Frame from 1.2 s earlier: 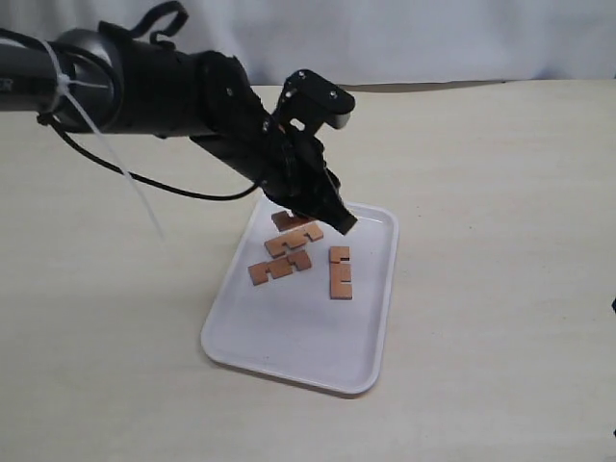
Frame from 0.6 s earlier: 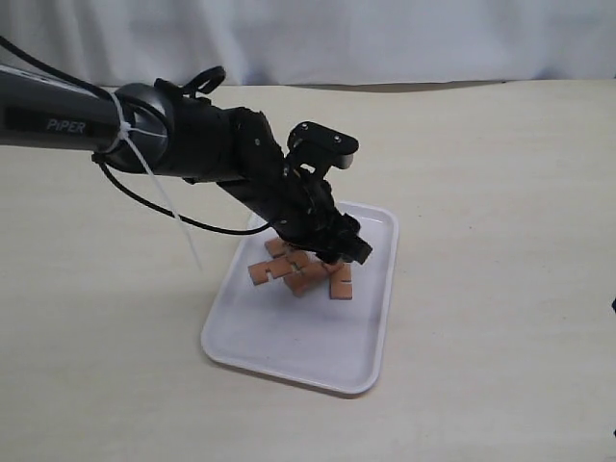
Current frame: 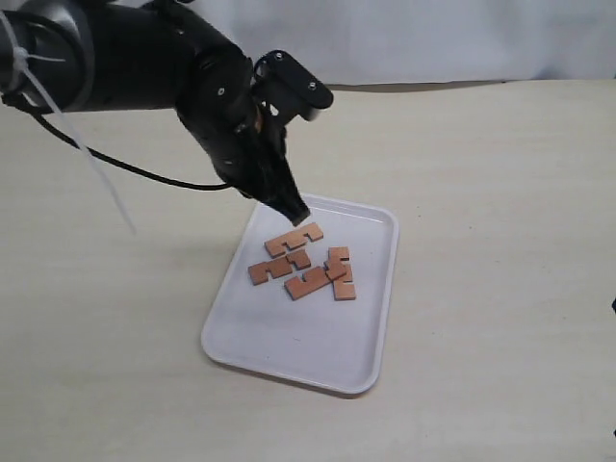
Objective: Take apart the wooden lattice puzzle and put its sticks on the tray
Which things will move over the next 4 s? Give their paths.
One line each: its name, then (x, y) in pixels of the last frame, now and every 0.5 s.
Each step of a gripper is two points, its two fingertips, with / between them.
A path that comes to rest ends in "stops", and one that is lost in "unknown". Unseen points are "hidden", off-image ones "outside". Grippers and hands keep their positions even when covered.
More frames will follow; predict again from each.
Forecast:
robot's left gripper: (259, 186)/(265, 192) (71, 181)/(71, 181) outside outside outside outside outside stops

